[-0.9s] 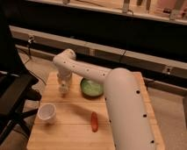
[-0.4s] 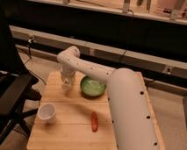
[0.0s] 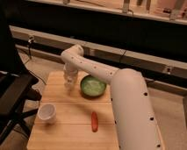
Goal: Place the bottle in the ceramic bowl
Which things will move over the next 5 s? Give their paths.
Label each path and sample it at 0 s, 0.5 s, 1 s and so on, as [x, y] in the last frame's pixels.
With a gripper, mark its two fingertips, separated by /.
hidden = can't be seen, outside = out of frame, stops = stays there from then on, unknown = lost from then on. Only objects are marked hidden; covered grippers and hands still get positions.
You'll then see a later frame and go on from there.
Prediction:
clear plastic bottle: [70, 82] [74, 80] [76, 79] [79, 79] [81, 79] [83, 80] [84, 80] [85, 80] stops
robot's right gripper: [71, 81]/[70, 81] [75, 80]/[74, 79] [78, 79]/[77, 79] [80, 79]/[79, 79] [82, 79]/[81, 79] [83, 79]/[82, 79] [85, 79]/[84, 79] [86, 79]/[85, 79] [87, 79]/[86, 79] [90, 81]/[84, 78] [92, 83]/[82, 76]

